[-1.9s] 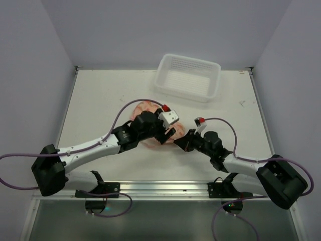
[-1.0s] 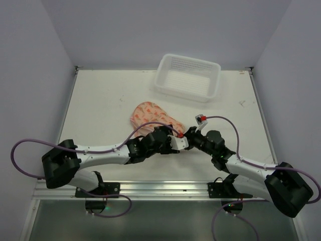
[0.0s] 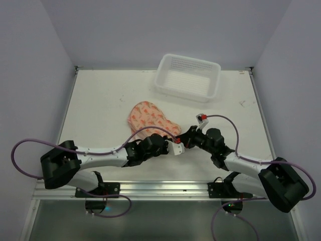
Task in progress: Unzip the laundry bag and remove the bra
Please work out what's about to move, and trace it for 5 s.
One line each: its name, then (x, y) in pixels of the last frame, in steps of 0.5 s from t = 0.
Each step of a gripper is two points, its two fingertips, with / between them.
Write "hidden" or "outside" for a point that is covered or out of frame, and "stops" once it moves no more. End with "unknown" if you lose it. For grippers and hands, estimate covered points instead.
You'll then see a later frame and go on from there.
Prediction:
peach patterned laundry bag: (152, 125) (151, 127) (150, 130) (148, 133) (153, 132) stops
robot's left gripper: (167, 140)/(167, 140) (165, 142)/(165, 142) (163, 144)/(163, 144) (163, 145)/(163, 145) (164, 135)/(168, 153) (144, 107)/(161, 116) (114, 116)/(130, 114) (107, 116)/(123, 112) stops
robot's right gripper: (175, 137)/(175, 137) (180, 132)/(180, 132) (178, 132)/(178, 132) (175, 131)/(175, 131) (179, 127)/(180, 126) (187, 121)/(192, 121) (165, 133)/(172, 127) (154, 144)/(161, 135) (153, 149)/(159, 140) (157, 142)/(157, 141) (153, 132)/(153, 132)

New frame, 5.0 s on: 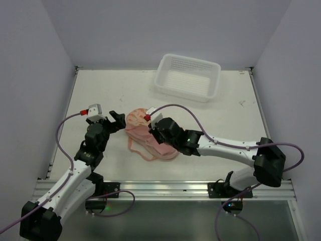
peach patterned laundry bag: (153, 134) (155, 128) (159, 128) (162, 129) stops
pink bra: (151, 135) (151, 134) (151, 134) (151, 134) (151, 134) (151, 134) (151, 134) (153, 131) (159, 125) (168, 117) (176, 91)
robot's right gripper: (153, 130)/(153, 130) (174, 108)/(174, 108) (180, 119)/(185, 118) (178, 115)/(187, 113) (158, 131)/(171, 123) (150, 132)/(162, 122) (150, 136)/(160, 127) (156, 132)/(156, 132) (156, 121)/(156, 121) (162, 108)/(162, 108) (175, 78)/(175, 78)

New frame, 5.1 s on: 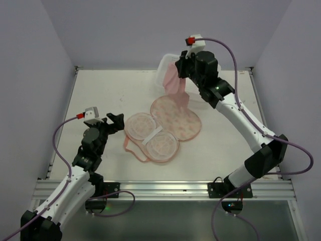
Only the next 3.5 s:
pink bra: (179, 83) (187, 55) (182, 77) (185, 81) (187, 83) stops
robot's left gripper: (107, 118)/(122, 114) (109, 117)/(124, 114) (109, 116)/(124, 114) (109, 116)/(124, 114) (109, 116)/(124, 114) (120, 121)/(135, 120) (133, 117)/(147, 122) (134, 115)/(147, 122)
robot's right gripper: (177, 63)/(177, 63) (186, 34)/(186, 34) (181, 60)/(181, 60) (185, 62)/(185, 62) (180, 74)/(190, 78) (176, 69)/(191, 72) (171, 120)/(185, 117) (177, 122)/(191, 120)

